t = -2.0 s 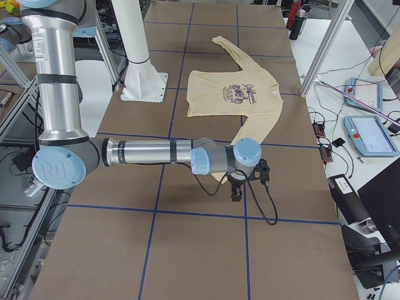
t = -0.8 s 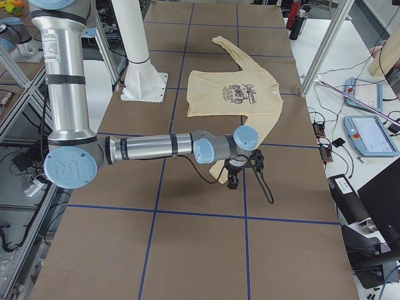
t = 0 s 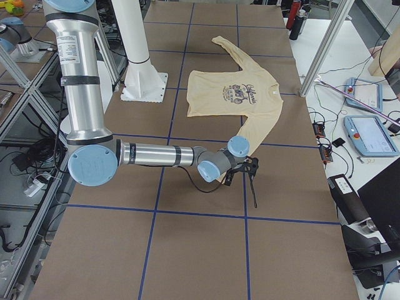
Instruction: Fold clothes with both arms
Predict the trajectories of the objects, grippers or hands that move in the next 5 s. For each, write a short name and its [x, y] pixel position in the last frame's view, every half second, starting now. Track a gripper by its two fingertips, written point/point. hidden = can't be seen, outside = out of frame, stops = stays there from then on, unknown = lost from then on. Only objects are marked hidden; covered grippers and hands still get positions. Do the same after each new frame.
robot's right gripper: [231, 166]/[227, 182] [228, 168]/[224, 183] [225, 172]/[222, 185] [225, 174]/[222, 184] [223, 178]/[223, 180] [223, 178]/[223, 178] [224, 176]/[221, 185] [224, 176]/[221, 186] [224, 177]/[222, 185] stops

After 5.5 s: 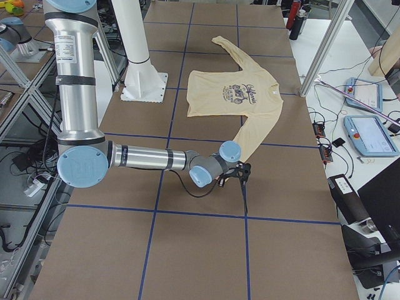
yellow long-sleeve shirt: [240, 100] [240, 100] [240, 100] [240, 100] [240, 100] [240, 99] [240, 98] [239, 96] [238, 93] stops
robot's right gripper: [223, 179]/[223, 180] [224, 179]/[222, 186] [225, 176]/[221, 188] [224, 177]/[221, 187] [223, 180]/[222, 180] [226, 159]/[226, 159] [232, 126]/[232, 127] [246, 96]/[246, 96] [252, 75]/[252, 75] [250, 63]/[250, 64] [245, 60]/[244, 61]

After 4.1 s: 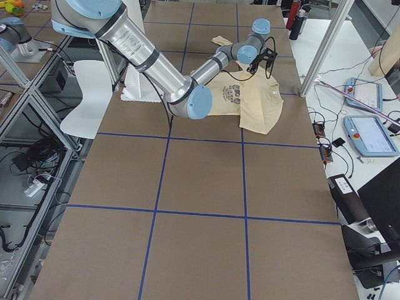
robot's left gripper: outside outside outside outside outside [229, 4]/[226, 7] [230, 20]/[227, 23] [224, 29]/[222, 31] [222, 32]/[221, 34] [221, 33]/[220, 36] [221, 35]/[219, 37]
robot's right gripper: [252, 73]/[252, 73] [249, 63]/[249, 63] [244, 60]/[244, 60] [241, 58]/[241, 58] [241, 56]/[239, 61] [240, 55]/[236, 67] [239, 71]/[234, 83] [239, 78]/[233, 91] [239, 82]/[233, 94] [239, 88]/[232, 101] [239, 90]/[232, 103]

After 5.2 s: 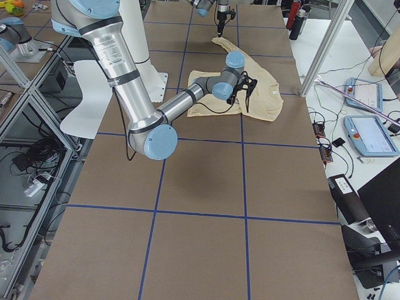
robot's left gripper: [221, 36]/[219, 38] [221, 37]/[220, 38] [220, 37]/[220, 37] [224, 35]/[224, 35] [237, 43]/[237, 43] [243, 53]/[243, 53] [246, 65]/[246, 65] [246, 75]/[246, 75] [245, 83]/[245, 83] [244, 86]/[244, 86] [243, 81]/[243, 83]
robot's right gripper: [239, 91]/[232, 103] [239, 90]/[232, 103] [239, 90]/[232, 103] [244, 97]/[236, 110] [246, 113]/[238, 126] [247, 122]/[239, 136] [249, 127]/[240, 142] stops

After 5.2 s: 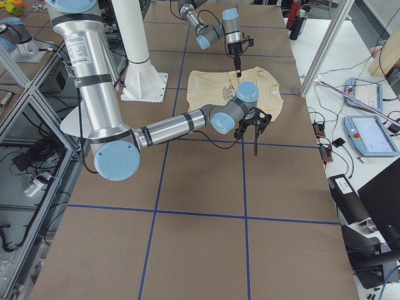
robot's left gripper: [240, 76]/[239, 78] [230, 61]/[228, 62] [225, 54]/[225, 55] [225, 52]/[225, 54] [224, 53]/[224, 54] [224, 53]/[224, 55] [221, 53]/[223, 55] [206, 62]/[209, 65] [191, 70]/[194, 73] stops
robot's right gripper: [249, 123]/[240, 137] [233, 110]/[222, 121] [210, 102]/[199, 112] [196, 106]/[186, 114] [195, 111]/[186, 118] [193, 114]/[188, 117] [190, 114]/[189, 114] stops

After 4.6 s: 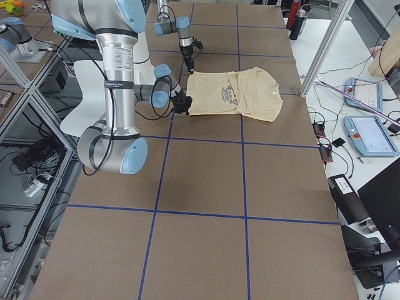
robot's left gripper: [190, 72]/[192, 74] [191, 72]/[193, 75] [191, 74]/[193, 75] [192, 72]/[192, 72] [186, 65]/[186, 65] [176, 56]/[176, 56] [193, 50]/[193, 50] [217, 50]/[217, 50] [229, 52]/[229, 52] [235, 57]/[235, 57] [239, 62]/[239, 62]
robot's right gripper: [188, 114]/[188, 115] [188, 115]/[188, 115] [188, 114]/[188, 115] [188, 114]/[188, 114] [184, 109]/[184, 110] [175, 101]/[174, 102] [191, 98]/[191, 98] [219, 97]/[218, 97] [243, 99]/[242, 99] [259, 102]/[259, 102] [258, 108]/[258, 108]

